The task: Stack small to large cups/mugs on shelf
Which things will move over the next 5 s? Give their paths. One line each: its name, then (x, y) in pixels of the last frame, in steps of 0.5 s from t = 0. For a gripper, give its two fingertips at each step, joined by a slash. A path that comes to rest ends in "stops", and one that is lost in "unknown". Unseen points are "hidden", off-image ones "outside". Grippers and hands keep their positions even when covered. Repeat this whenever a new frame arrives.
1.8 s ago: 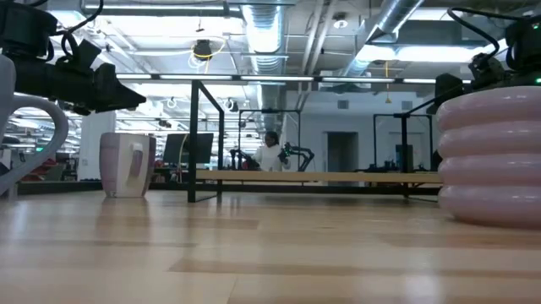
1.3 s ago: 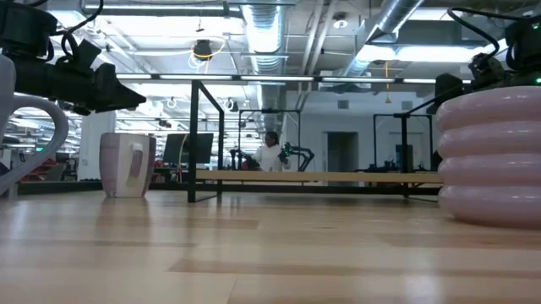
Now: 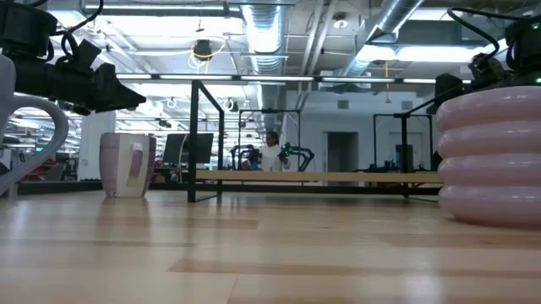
robot's right gripper: (424, 108)/(438, 114) (424, 108)/(438, 114) (424, 108)/(438, 115) (424, 108)/(438, 114) (424, 108)/(438, 115) (424, 108)/(438, 114) (424, 108)/(438, 114) (424, 107)/(438, 113) (421, 72)/(432, 78) (432, 23)/(433, 35) outside/(446, 7)

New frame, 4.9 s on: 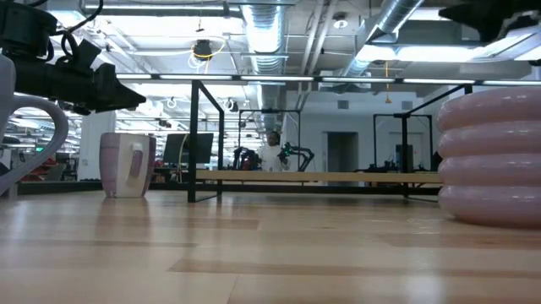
robot's right gripper: outside/(445, 12) outside outside (456, 7)/(437, 34) (492, 30)/(463, 59) (522, 40)/(486, 68) (537, 65)/(506, 86) outside/(508, 106) (537, 101)/(507, 115) (539, 98)/(497, 117) (523, 87)/(482, 109)

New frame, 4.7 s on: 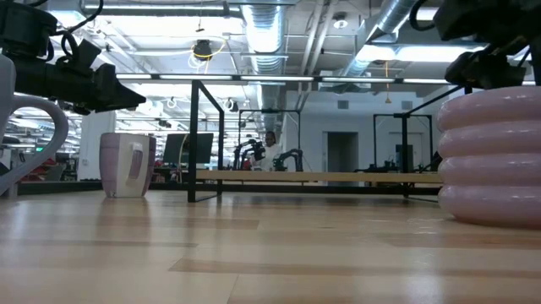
pink ribbed mug: (502, 156) (502, 156) (502, 156) (502, 156) (502, 156) (502, 156) (502, 156) (494, 155) (489, 154) (459, 141) (430, 128)
robot's right gripper: (539, 98)/(497, 117) (520, 83)/(479, 107) outside/(496, 110) outside/(500, 122) outside/(504, 151) outside/(509, 150) outside/(514, 149) (538, 146)/(520, 148) (531, 145)/(517, 147) (511, 139)/(501, 141) (481, 115)/(474, 118)

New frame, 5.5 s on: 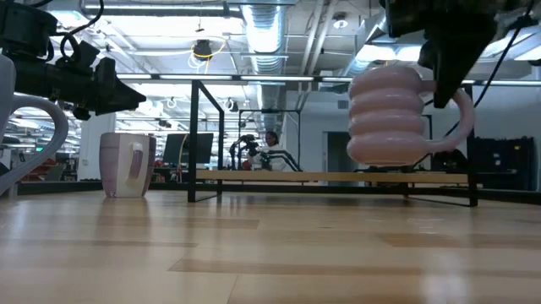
pink ribbed mug: (401, 116) (387, 114) (385, 119) (385, 128) (385, 129) (379, 137) (376, 140) (377, 136) stops
robot's right gripper: (439, 101)/(437, 104) (412, 96)/(414, 98) (407, 102)/(411, 103) (399, 110)/(405, 111) (397, 110)/(404, 111) (391, 114)/(398, 115) (379, 119)/(386, 120) (388, 114)/(395, 114) stops

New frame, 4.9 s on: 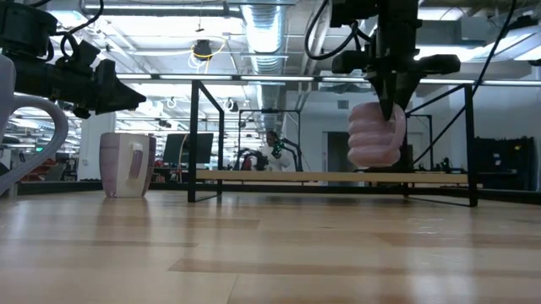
robot's right gripper: (387, 114)/(394, 114) (386, 121)/(393, 121) (385, 126)/(392, 125) (384, 126)/(394, 126) (386, 126)/(396, 126) (385, 126)/(397, 126) (383, 126)/(401, 126) (390, 127)/(409, 126) (381, 126)/(400, 127) (396, 120)/(416, 122) (388, 34)/(396, 49)

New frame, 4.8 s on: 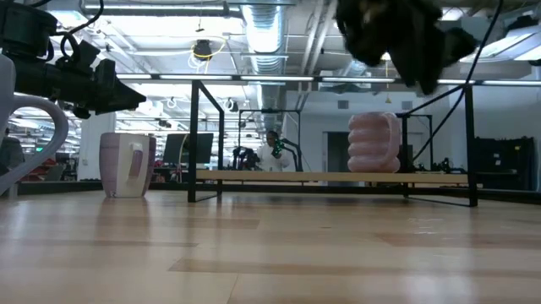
robot's left gripper: (138, 105)/(145, 101) (138, 104)/(145, 100) (138, 104)/(145, 99) (138, 104)/(145, 98) (138, 104)/(145, 98) (138, 104)/(145, 98) (138, 104)/(145, 98) (138, 104)/(144, 99) (138, 104)/(144, 99) (138, 104)/(145, 99) (148, 64)/(147, 54)
robot's right gripper: (413, 82)/(429, 91) outside outside outside outside outside outside/(462, 6) (468, 5)/(460, 14) stops

